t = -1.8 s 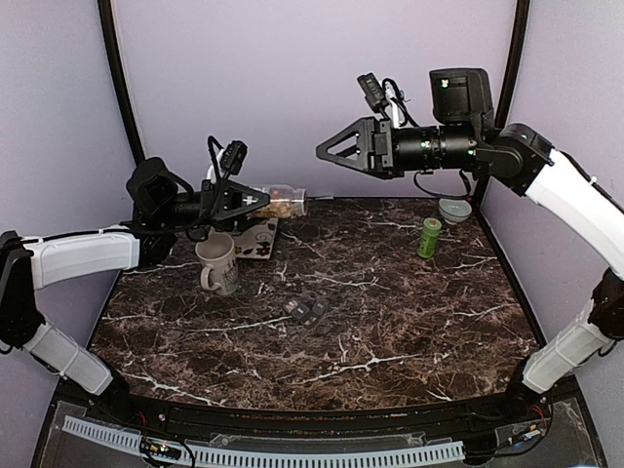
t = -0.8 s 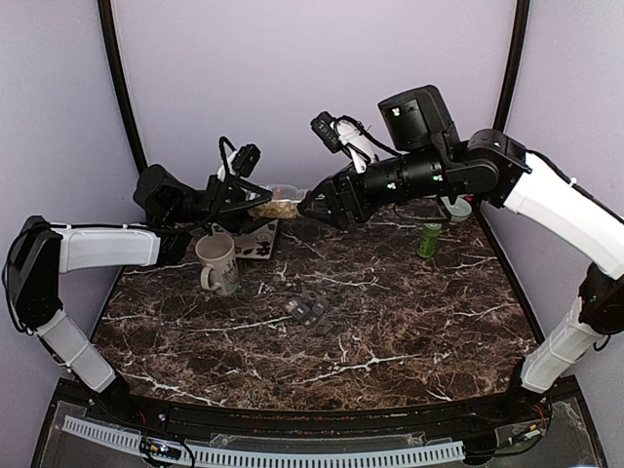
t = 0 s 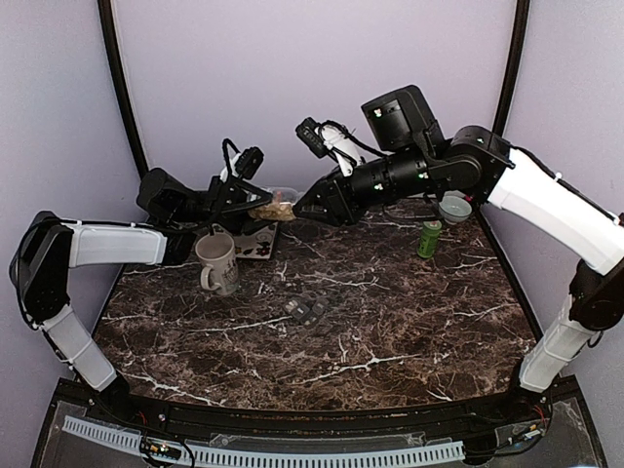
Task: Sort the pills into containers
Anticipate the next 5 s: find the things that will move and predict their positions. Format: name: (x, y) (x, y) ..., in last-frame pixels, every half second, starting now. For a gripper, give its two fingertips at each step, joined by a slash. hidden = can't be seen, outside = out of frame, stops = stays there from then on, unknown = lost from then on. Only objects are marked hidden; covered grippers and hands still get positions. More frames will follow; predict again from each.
clear pill bottle: (278, 204) (277, 195) (272, 189) (272, 189) (278, 190) (282, 191) (283, 192) (281, 192) (278, 192) stops
robot's left gripper: (283, 214)/(270, 200) (283, 205)/(271, 194) (274, 197)/(263, 192) (278, 196)/(268, 194) (277, 193)/(268, 189) (283, 199)/(273, 189) (285, 200)/(274, 187) (284, 202)/(271, 189) (283, 203)/(269, 190) (282, 197)/(268, 185) (275, 201)/(267, 192)
robot's right gripper: (296, 211)/(307, 202) (296, 196)/(306, 198) (289, 189)/(294, 206) (282, 170)/(289, 203) (303, 151)/(315, 176) (326, 160)/(341, 167) (302, 207)/(323, 195) (299, 203)/(321, 189) (297, 200)/(305, 195) (295, 189)/(305, 191) (295, 192)/(299, 207)

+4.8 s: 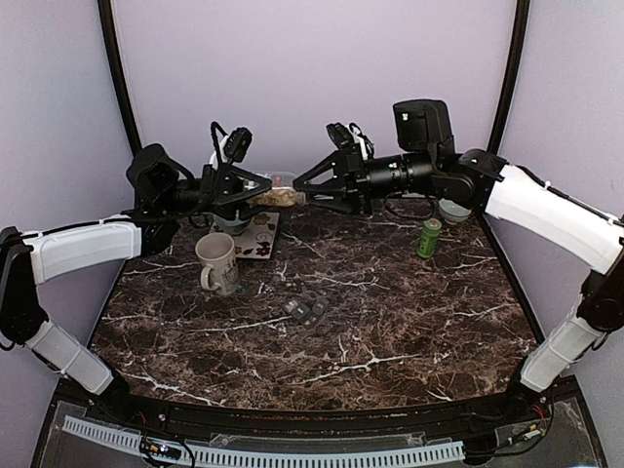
clear pill bottle: (277, 189) (272, 193) (272, 186) (291, 191) (312, 227) (333, 259) (382, 239) (391, 243) (389, 254) stops
robot's left gripper: (281, 197)/(270, 186) (270, 199)/(264, 191) (270, 192)/(264, 187) (264, 184)/(261, 182) (237, 168)/(242, 165) (228, 177)/(235, 174) (229, 184)/(236, 180) (229, 196)/(239, 192) (227, 202)/(239, 200) stops
robot's right gripper: (296, 187)/(302, 199) (293, 187)/(295, 204) (293, 176)/(296, 195) (310, 176)/(317, 198) (326, 210)/(338, 230) (347, 236)/(361, 251) (394, 219)/(407, 219) (388, 237)/(401, 235) (386, 248)/(399, 246) (385, 250)/(400, 248) (382, 252)/(402, 249)

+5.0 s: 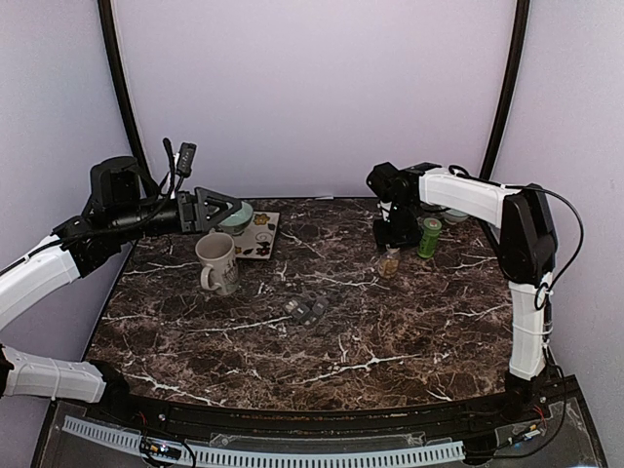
robot's left gripper: (226, 206)/(239, 204) (227, 209)/(240, 207) (243, 238)/(260, 242) (262, 293)/(282, 301) (270, 315)/(291, 324) (280, 307)/(302, 314) (274, 299)/(295, 305) stops
robot's right gripper: (382, 252)/(403, 249) (384, 237)/(408, 235) (351, 230)/(375, 227) (345, 279)/(363, 275) (341, 298)/(358, 295) (341, 299)/(357, 296) (338, 297)/(353, 295) (333, 298)/(347, 296) (330, 299)/(344, 297) stops

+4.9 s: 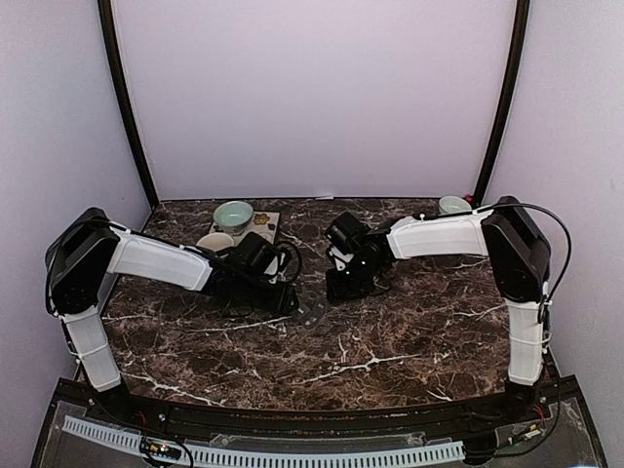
robot's left gripper: (278, 300)/(297, 305) (277, 298)/(297, 303) (279, 301)/(298, 306) (282, 307)/(301, 313) (281, 307)/(300, 313) (280, 307)/(300, 312) (280, 307)/(300, 312) (280, 307)/(299, 312) (279, 308)/(298, 313) (276, 309)/(295, 315) (273, 312)/(293, 318)
robot's right gripper: (328, 300)/(342, 299) (328, 300)/(342, 299) (327, 302)/(340, 300) (327, 303)/(341, 301) (323, 306)/(337, 304) (315, 312)/(328, 310) (309, 316)/(322, 315) (305, 322)/(318, 322) (301, 325)/(314, 325) (299, 324)/(310, 325) (297, 324)/(304, 325)

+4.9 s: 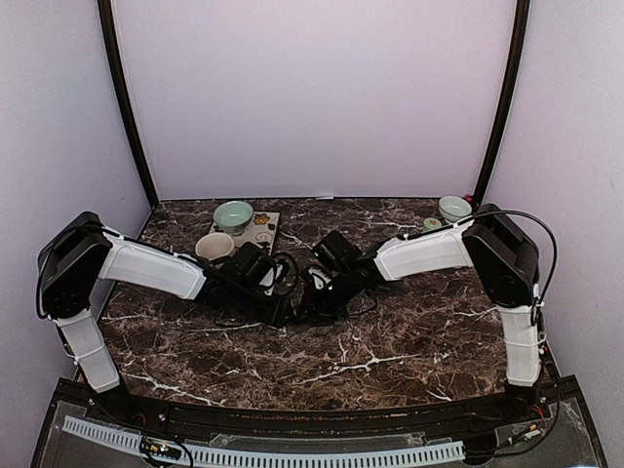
small grey pill organizer: (302, 310) (309, 312) (302, 291) (292, 265) (292, 257) (291, 250) (290, 247) (293, 283) (308, 328) stops
robot's left gripper: (274, 312)/(293, 318) (268, 297)/(289, 301) (270, 289)/(290, 290) (272, 274)/(286, 271) (274, 267)/(284, 262) (279, 255)/(284, 252) (278, 244)/(279, 242) (267, 264)/(278, 260) (259, 277)/(271, 275) (255, 283)/(267, 282) (256, 288)/(268, 288)
robot's right gripper: (297, 324)/(304, 325) (299, 324)/(306, 326) (298, 299)/(304, 303) (289, 273)/(293, 281) (288, 262)/(290, 271) (286, 252)/(287, 262) (285, 246)/(285, 256) (292, 297)/(296, 304) (306, 337)/(312, 341) (303, 330)/(318, 337) (325, 314)/(346, 314)

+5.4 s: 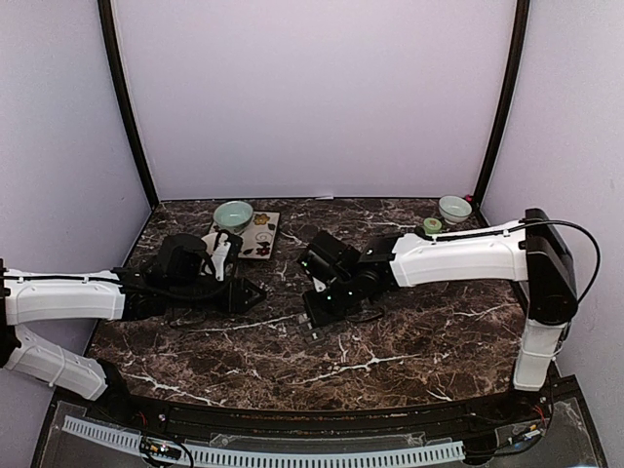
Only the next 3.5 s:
robot's left gripper: (252, 293)/(265, 295) (248, 292)/(261, 295) (247, 293)/(261, 295) (246, 290)/(260, 292) (235, 275)/(250, 276) (164, 197)/(181, 192) (124, 238)/(150, 233) (121, 243)/(148, 238)
robot's right gripper: (315, 316)/(316, 316) (304, 345)/(304, 344) (316, 342)/(316, 342) (322, 333)/(323, 333) (319, 323)/(332, 319) (405, 232)/(435, 234) (482, 227)/(519, 239) (481, 236)/(518, 248)

